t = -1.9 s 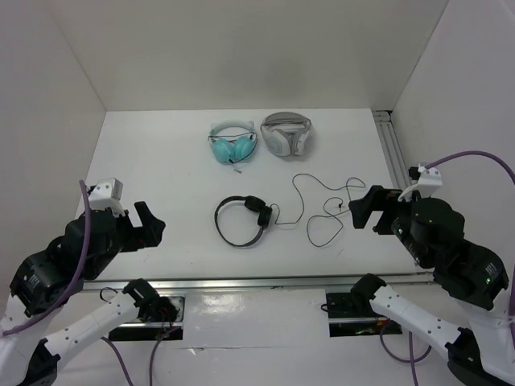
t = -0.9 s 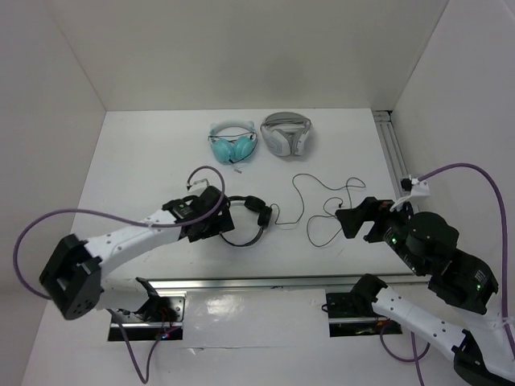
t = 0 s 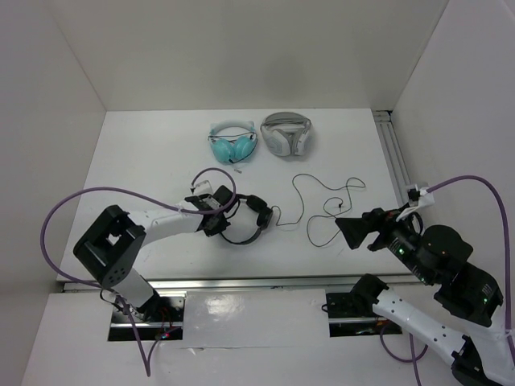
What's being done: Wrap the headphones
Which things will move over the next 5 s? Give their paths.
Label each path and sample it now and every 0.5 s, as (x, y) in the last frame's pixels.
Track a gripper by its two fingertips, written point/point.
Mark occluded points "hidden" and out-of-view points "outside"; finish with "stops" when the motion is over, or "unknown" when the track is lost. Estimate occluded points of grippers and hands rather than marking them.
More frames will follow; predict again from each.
black wired headphones: (245, 219) (221, 202) (189, 186) (185, 188) (180, 190) (195, 202) (244, 239) (250, 266) (254, 272) (254, 264) (249, 250)
robot's left gripper: (219, 229)/(219, 229) (186, 211)/(186, 211) (147, 189)/(147, 189) (145, 189)/(145, 189) (138, 189)/(138, 189) (158, 200)/(158, 200) (226, 223)/(226, 223) (239, 241)/(239, 241) (241, 241)/(241, 241) (240, 238)/(240, 238) (225, 223)/(225, 223)
robot's right gripper: (336, 217)/(361, 212) (287, 212)/(308, 202) (254, 212)/(269, 192) (247, 216)/(261, 198) (261, 212)/(261, 212) (282, 186)/(282, 186) (273, 199)/(273, 199) (270, 205)/(270, 205) (266, 209)/(266, 209) (275, 201)/(275, 201) (278, 196)/(278, 196)

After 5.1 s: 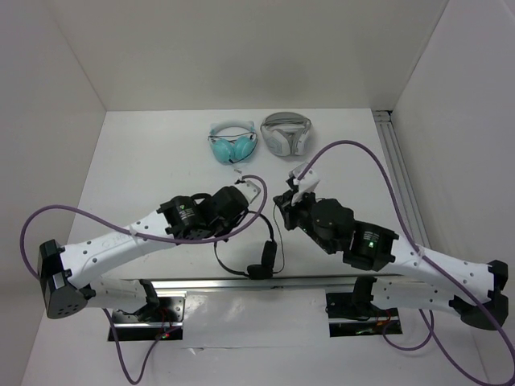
black wired headphones: (248, 246) (254, 270) (249, 271) (250, 271) (250, 271) (244, 258) (241, 240) (236, 208) (219, 173) (210, 170) (227, 201)
robot's left gripper: (226, 225)/(226, 225) (240, 241)/(240, 241) (235, 244)/(235, 244) (238, 241)/(238, 241) (239, 241)/(239, 241) (229, 230)/(229, 230) (223, 218)/(223, 218) (202, 192)/(202, 192) (171, 164)/(171, 164) (167, 167)/(167, 167) (200, 192)/(200, 192)
robot's right gripper: (274, 198)/(274, 198) (266, 202)/(266, 202) (260, 203)/(260, 203) (258, 209)/(258, 209) (257, 208)/(257, 208) (245, 223)/(245, 223) (233, 241)/(235, 239) (229, 252)/(230, 250) (238, 275)/(239, 274) (235, 272)/(235, 272) (258, 233)/(258, 233)

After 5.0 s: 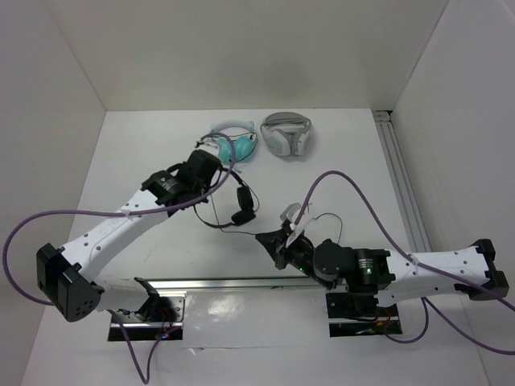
black wired headphones: (226, 198) (253, 257) (252, 262) (247, 264) (244, 236) (242, 241) (240, 235) (233, 199) (212, 162) (194, 156) (210, 185)
robot's left gripper: (197, 189)/(197, 189) (237, 228)/(237, 228) (236, 235)/(236, 235) (230, 235)/(230, 235) (218, 213)/(218, 213) (219, 222)/(219, 222) (214, 216)/(214, 216) (201, 186)/(201, 186) (173, 161)/(173, 161) (154, 156)/(154, 156) (172, 170)/(172, 170)
robot's right gripper: (256, 235)/(256, 235) (278, 214)/(278, 214) (286, 196)/(286, 196) (254, 200)/(254, 200) (247, 208)/(247, 208) (267, 165)/(267, 165) (250, 196)/(250, 196) (232, 229)/(233, 228) (244, 251)/(244, 251) (233, 267)/(233, 267) (240, 243)/(240, 243)

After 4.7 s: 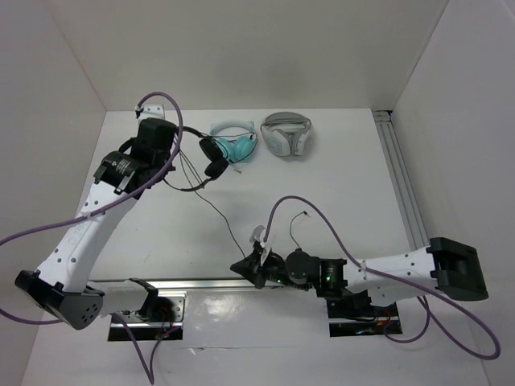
black wired headphones: (196, 158) (220, 203) (245, 247) (244, 252) (243, 263) (238, 236) (230, 204) (217, 178) (209, 173) (214, 192) (231, 235)
robot's left gripper: (158, 160)/(158, 160) (188, 188)/(188, 188) (225, 224)/(225, 224) (222, 229)/(222, 229) (226, 236)/(226, 236) (219, 215)/(219, 215) (193, 186)/(193, 186) (177, 172)/(177, 172) (165, 162)/(165, 162) (182, 187)/(182, 187) (218, 226)/(218, 226)
robot's right gripper: (231, 266)/(231, 266) (250, 230)/(250, 230) (266, 201)/(266, 201) (277, 180)/(277, 180) (259, 187)/(259, 187) (249, 206)/(250, 205) (238, 228)/(238, 227) (243, 237)/(243, 236) (236, 260)/(236, 260) (237, 255)/(237, 255) (267, 222)/(267, 222)

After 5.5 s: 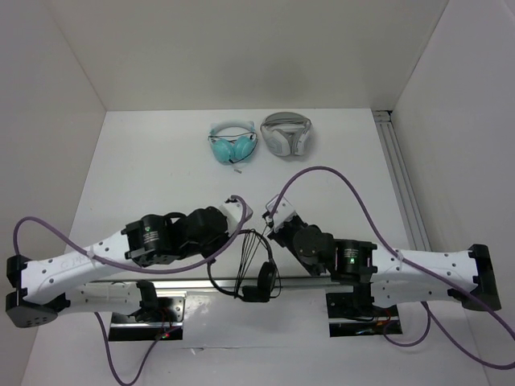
black wired headphones: (244, 267) (236, 274) (238, 268) (236, 242) (238, 222) (245, 228) (239, 238) (235, 246) (246, 266) (248, 270) (245, 255)
robot's left gripper: (224, 243)/(224, 243) (218, 246)/(218, 246) (221, 238)/(221, 238) (208, 217)/(208, 217) (211, 209)/(211, 209) (221, 212)/(221, 212) (212, 221)/(212, 221) (206, 228)/(206, 228) (228, 246)/(228, 246) (229, 247)/(229, 247) (222, 228)/(222, 228)
robot's right gripper: (270, 211)/(271, 210) (257, 218)/(258, 216) (249, 228)/(250, 227) (247, 231)/(247, 231) (249, 242)/(249, 242) (268, 227)/(268, 227) (286, 210)/(286, 210) (280, 180)/(280, 180) (263, 189)/(263, 189) (265, 194)/(265, 194) (254, 212)/(254, 212)

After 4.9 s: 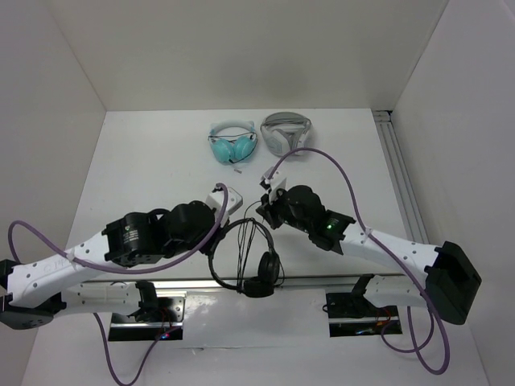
black wired headphones: (245, 259) (242, 245) (239, 232) (237, 227) (237, 225) (236, 228) (242, 232) (237, 215) (244, 214) (249, 211) (245, 211)
robot's left gripper: (225, 234)/(225, 234) (214, 218)/(214, 218) (214, 210)/(214, 210) (212, 204)/(212, 204) (211, 204)/(211, 204) (209, 210)/(209, 210) (211, 221)/(211, 221) (209, 208)/(209, 208) (216, 208)/(216, 208) (220, 208)/(220, 208) (214, 206)/(214, 206)
robot's right gripper: (257, 209)/(257, 209) (250, 215)/(250, 215) (241, 222)/(245, 217) (244, 235)/(250, 225) (255, 234)/(263, 226) (287, 212)/(301, 211) (291, 211)/(310, 210) (290, 200)/(318, 201) stops

